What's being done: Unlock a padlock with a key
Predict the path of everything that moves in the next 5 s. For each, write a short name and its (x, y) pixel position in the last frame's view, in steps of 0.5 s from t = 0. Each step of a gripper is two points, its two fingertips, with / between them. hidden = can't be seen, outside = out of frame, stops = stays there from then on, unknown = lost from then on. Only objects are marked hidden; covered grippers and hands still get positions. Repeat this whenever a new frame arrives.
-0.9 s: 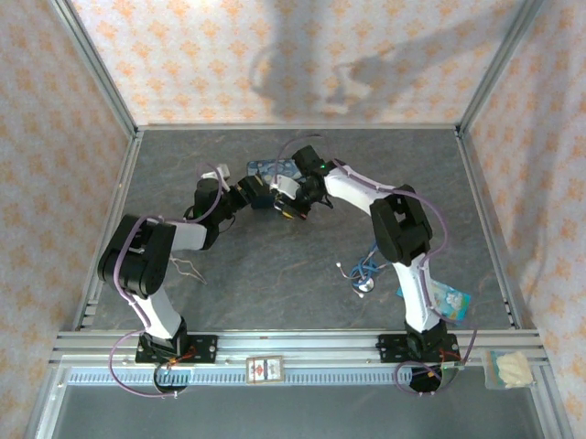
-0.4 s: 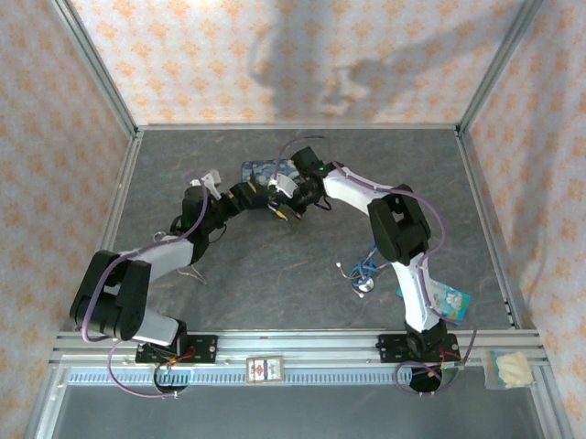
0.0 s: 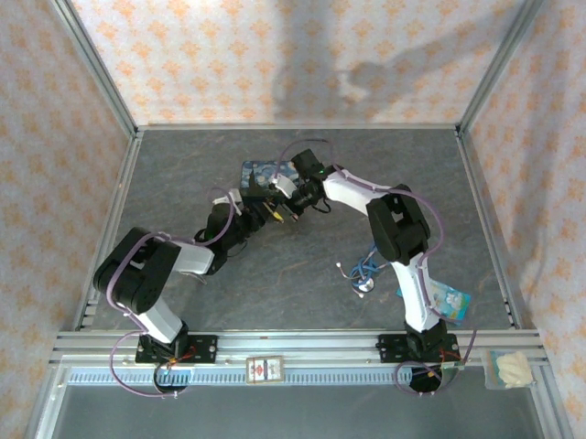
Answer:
small black padlock: (271, 208) (270, 208) (270, 208) (270, 209) (269, 209) (268, 209) (262, 209) (254, 209) (253, 213) (280, 255) (288, 259)
small silver keys: (278, 219) (278, 219) (278, 219) (278, 219) (278, 219) (277, 219) (272, 218) (263, 217) (259, 223) (285, 266) (293, 271)
robot's left gripper: (267, 210)/(273, 206) (270, 206)/(274, 203) (274, 202)/(274, 202) (275, 203)/(275, 203) (275, 204)/(275, 204) (272, 204)/(272, 204) (262, 202)/(262, 202) (254, 199)/(254, 199) (256, 204)/(256, 204) (290, 250)/(290, 250) (284, 256)/(296, 254)
robot's right gripper: (272, 213)/(272, 213) (270, 214)/(270, 214) (271, 213)/(271, 213) (280, 202)/(287, 193) (287, 178)/(300, 176) (287, 183)/(300, 184) (291, 184)/(302, 186) (295, 179)/(312, 181) (308, 162)/(339, 158) (328, 180)/(359, 178) (343, 183)/(374, 185)

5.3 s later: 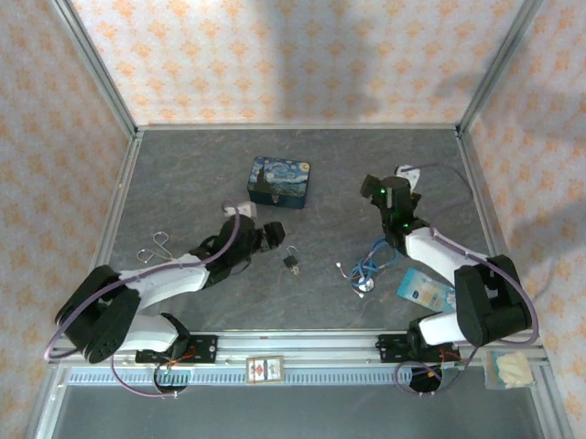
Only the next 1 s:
robot's left gripper: (266, 231)/(285, 228) (182, 187)/(214, 176) (158, 203)/(189, 191)
robot's right gripper: (367, 178)/(400, 183) (394, 196)/(426, 200) (397, 204)/(429, 208)

